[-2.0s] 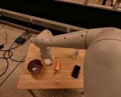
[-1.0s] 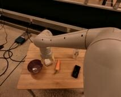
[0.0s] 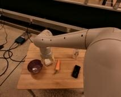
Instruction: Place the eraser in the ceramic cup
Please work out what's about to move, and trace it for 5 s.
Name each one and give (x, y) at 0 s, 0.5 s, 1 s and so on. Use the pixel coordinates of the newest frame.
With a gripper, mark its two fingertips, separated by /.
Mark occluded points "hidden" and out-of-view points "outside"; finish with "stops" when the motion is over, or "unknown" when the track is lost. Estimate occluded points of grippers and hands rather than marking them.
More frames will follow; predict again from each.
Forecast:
robot's right gripper: (43, 64)/(55, 63) (43, 64)/(55, 63) (43, 64)/(55, 63) (46, 60)/(57, 60) (54, 56)/(65, 57) (61, 58)/(71, 60) (66, 61)/(76, 64) (69, 63)/(79, 65) (70, 65)/(80, 67) (71, 67)/(81, 69) (72, 68)/(81, 70)

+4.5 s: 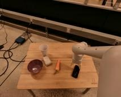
black eraser: (76, 72) (76, 72) (76, 72) (76, 72) (76, 71) (75, 71) (72, 67) (68, 59) (62, 52) (57, 47) (55, 44)
robot's right gripper: (71, 67)/(81, 69) (72, 68)/(81, 70) (73, 67)/(82, 70) (73, 67)/(82, 70) (74, 68)/(79, 69) (75, 67)/(76, 67) (73, 62)/(74, 62) (67, 54)/(68, 54) (59, 46)/(60, 46) (54, 42)/(54, 41) (51, 40)/(52, 40)

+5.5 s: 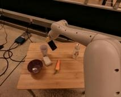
black eraser: (52, 45) (50, 45) (49, 45) (48, 45) (47, 45) (45, 45) (44, 45) (44, 45) (43, 46) (43, 46) (44, 49)
robot's right gripper: (49, 42)/(49, 41) (46, 41)/(47, 41) (45, 42)/(45, 42) (45, 41)/(45, 41) (43, 41)/(43, 40) (41, 41)/(41, 41) (40, 41)/(41, 41) (40, 42)/(40, 41) (38, 45)/(41, 41) (38, 46)/(41, 40) (38, 46)/(42, 39)

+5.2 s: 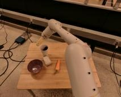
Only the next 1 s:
robot's right gripper: (38, 46)/(42, 39) (40, 44)/(44, 37) (40, 44)/(45, 36)

